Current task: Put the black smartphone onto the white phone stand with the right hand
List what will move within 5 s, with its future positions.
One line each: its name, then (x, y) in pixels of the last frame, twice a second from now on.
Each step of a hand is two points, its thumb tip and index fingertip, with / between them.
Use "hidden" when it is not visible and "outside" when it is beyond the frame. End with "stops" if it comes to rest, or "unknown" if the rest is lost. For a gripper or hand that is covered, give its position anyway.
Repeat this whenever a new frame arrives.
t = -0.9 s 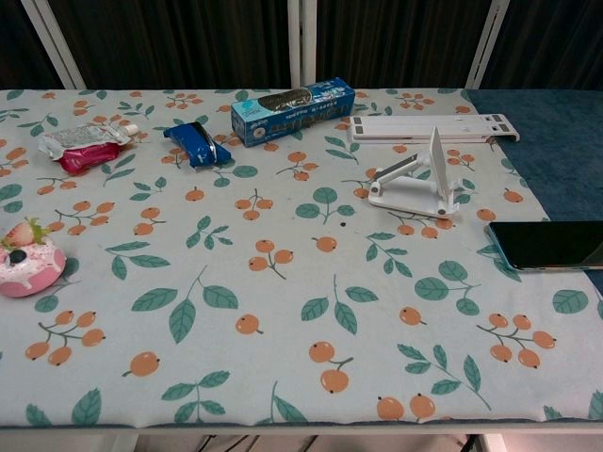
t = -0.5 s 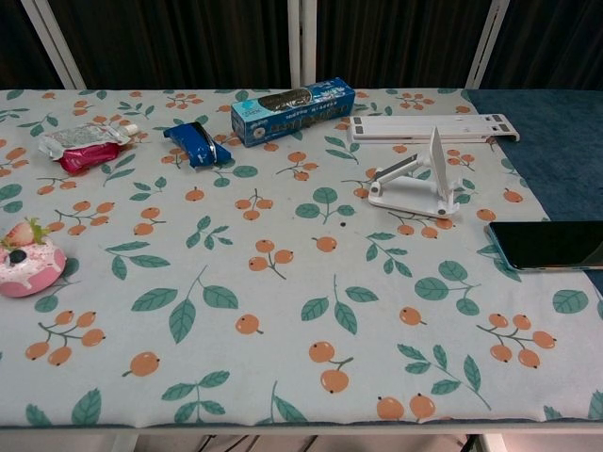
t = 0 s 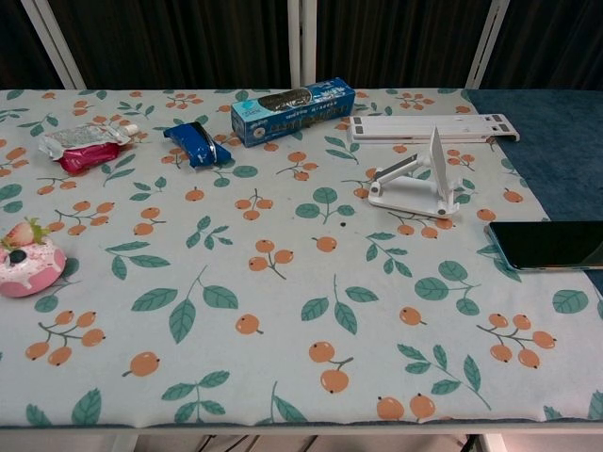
black smartphone: (560, 246) (560, 246) (560, 246) (560, 246) (560, 246) (560, 246) (560, 245) (559, 242) (556, 231) (552, 202) (522, 150)
right robot hand: outside outside (601, 268)/(556, 176) (563, 281)/(510, 188) (546, 278)/(497, 207) (542, 274)/(498, 216) (540, 273)/(501, 219) (537, 268)/(501, 215) (534, 254)/(500, 196) (533, 220)/(505, 159) (508, 156)/(492, 105)

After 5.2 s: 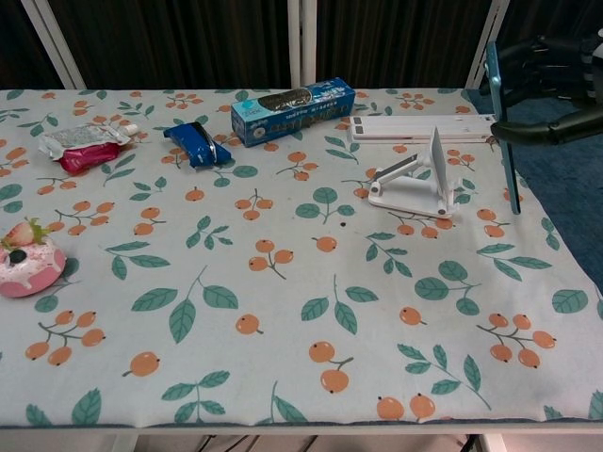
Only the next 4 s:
black smartphone: (504, 129) (459, 102) (455, 121) (456, 128) (453, 137) (451, 139) (443, 141) (438, 141) (438, 141)
right robot hand: (492, 129)/(481, 85) (449, 96)/(447, 62) (445, 111)/(447, 81) (446, 119)/(446, 92) (443, 127)/(443, 101) (442, 132)/(441, 93) (450, 129)/(463, 60) (465, 116)/(498, 28) outside

